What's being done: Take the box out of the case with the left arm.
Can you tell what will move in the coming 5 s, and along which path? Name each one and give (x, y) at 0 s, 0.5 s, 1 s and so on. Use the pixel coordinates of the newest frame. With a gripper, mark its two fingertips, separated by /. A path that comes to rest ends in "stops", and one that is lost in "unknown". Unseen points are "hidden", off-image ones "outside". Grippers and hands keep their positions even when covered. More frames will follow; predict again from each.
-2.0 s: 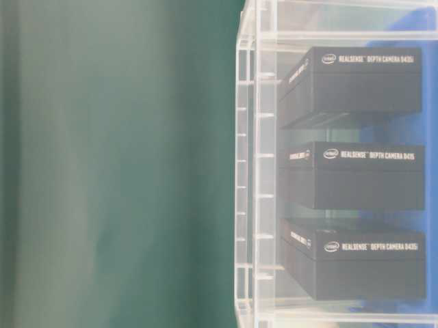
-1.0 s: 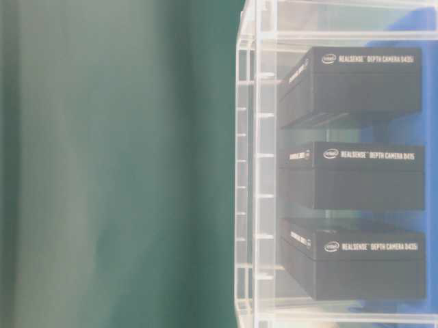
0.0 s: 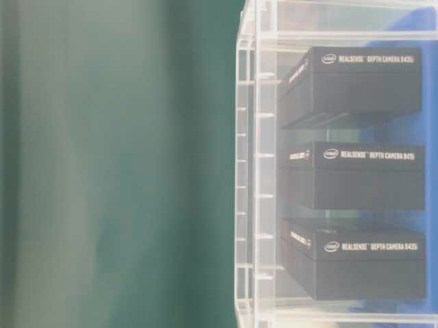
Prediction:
robot's left gripper: outside outside outside outside outside outside outside outside (172, 318)/(163, 243) (195, 228)/(184, 152) (204, 207)/(192, 129)

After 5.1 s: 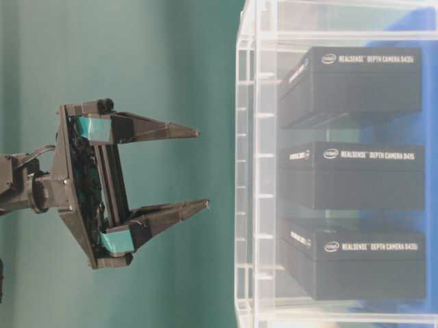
black RealSense D415 box: (355, 176) (355, 176) (355, 176) (355, 176) (355, 176) (355, 176) (355, 176) (355, 178) (352, 180) (283, 178) (195, 174)
robot's left gripper: (204, 207)/(192, 129) (204, 208)/(192, 130) (204, 207)/(192, 130) (231, 207)/(224, 130) (264, 212)/(259, 135) (286, 213)/(280, 138) (306, 210)/(300, 136) (323, 206)/(319, 146) (319, 195)/(315, 151) (251, 189)/(248, 145) (172, 182)/(166, 138)

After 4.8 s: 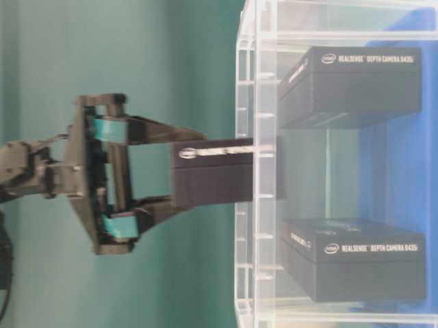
black RealSense D415 box: (228, 172) (150, 178) (149, 183) (149, 186) (150, 187) (151, 187) (151, 187) (129, 177) (120, 191) (130, 239) (239, 236)
robot's left gripper: (201, 184)/(196, 140) (136, 192)/(129, 148) (132, 195)/(126, 150) (132, 199)/(127, 154) (133, 199)/(127, 154) (132, 199)/(127, 154) (132, 199)/(127, 154) (122, 194)/(116, 141) (87, 211)/(79, 132) (85, 253)/(79, 158) (226, 255)/(214, 167)

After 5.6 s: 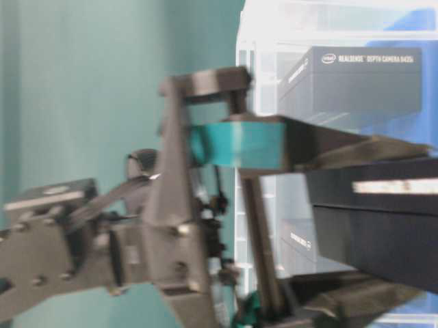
black RealSense D415 box: (390, 220) (409, 228) (415, 230) (419, 215) (421, 208) stops
robot's left gripper: (418, 244)/(406, 160) outside outside outside (371, 318)/(345, 161) outside/(163, 184) outside/(154, 251) outside outside outside outside

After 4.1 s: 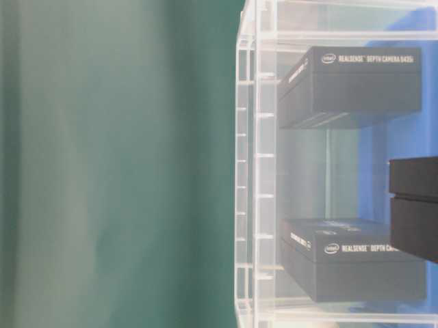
robot's left gripper: outside outside outside outside outside/(165, 306) (187, 292)/(176, 212) (190, 294)/(180, 215) (192, 296)/(183, 217) (195, 297)/(187, 218) (233, 294)/(225, 216) (281, 296)/(274, 218)

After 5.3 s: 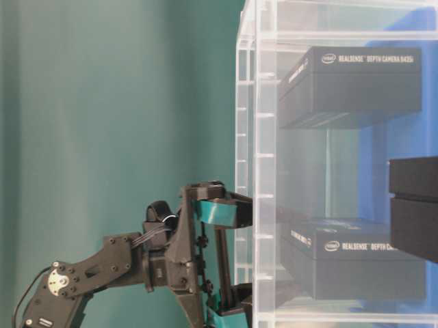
black RealSense D435i box: (355, 258) (355, 258) (355, 259) (311, 260) (233, 263) (139, 273) (134, 275) (134, 275) (134, 275) (132, 275) (104, 309)
robot's left gripper: (303, 288)/(296, 211) (311, 287)/(303, 211) (309, 270)/(304, 223) (298, 288)/(296, 240) (186, 276)/(178, 230) (105, 288)/(95, 241) (104, 289)/(94, 242) (104, 290)/(94, 243) (104, 290)/(94, 243) (102, 291)/(92, 242) (72, 327)/(59, 267)

